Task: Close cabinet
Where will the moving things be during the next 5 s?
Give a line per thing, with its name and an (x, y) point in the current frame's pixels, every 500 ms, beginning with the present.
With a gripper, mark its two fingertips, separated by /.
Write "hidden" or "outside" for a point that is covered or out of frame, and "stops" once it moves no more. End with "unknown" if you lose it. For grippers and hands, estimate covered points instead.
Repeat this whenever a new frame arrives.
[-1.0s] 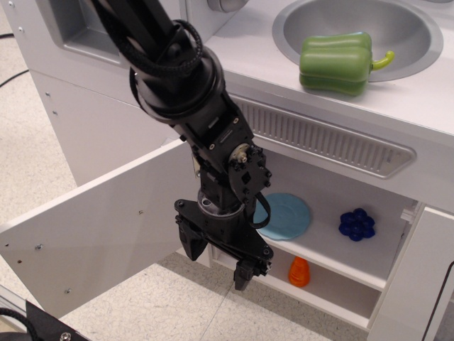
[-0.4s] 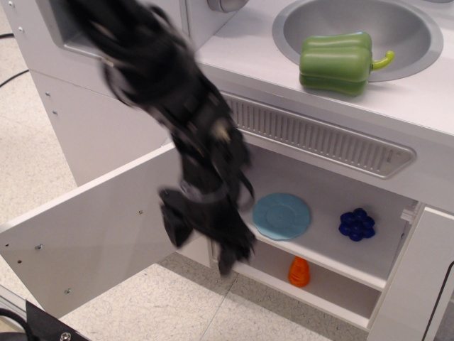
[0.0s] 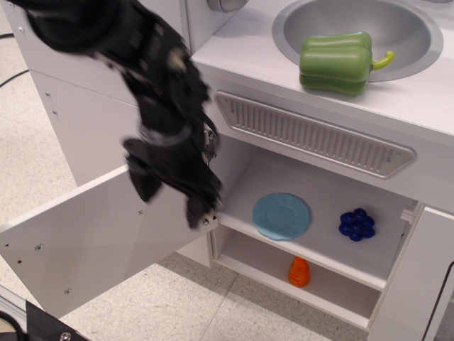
white cabinet door: (118, 225) (118, 225) (118, 225) (154, 249) (203, 272) (233, 269) (233, 269) (233, 269) (233, 269) (258, 260) (288, 238)
black robot gripper: (145, 200)/(194, 227) (127, 188)/(171, 218) (109, 176)/(149, 209) (137, 205)/(183, 234) (182, 236)/(233, 257) (212, 245)/(269, 264) (213, 239)/(272, 264) (151, 256)/(198, 287) (168, 277)/(214, 306) (204, 288)/(253, 312) (253, 282)/(305, 297)

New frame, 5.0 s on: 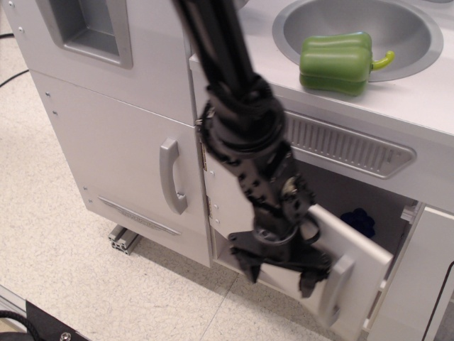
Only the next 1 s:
white cabinet door: (288, 238) (299, 218) (301, 215)
black robot gripper: (253, 282)/(305, 297) (277, 268)/(329, 279) (276, 274)/(328, 287)

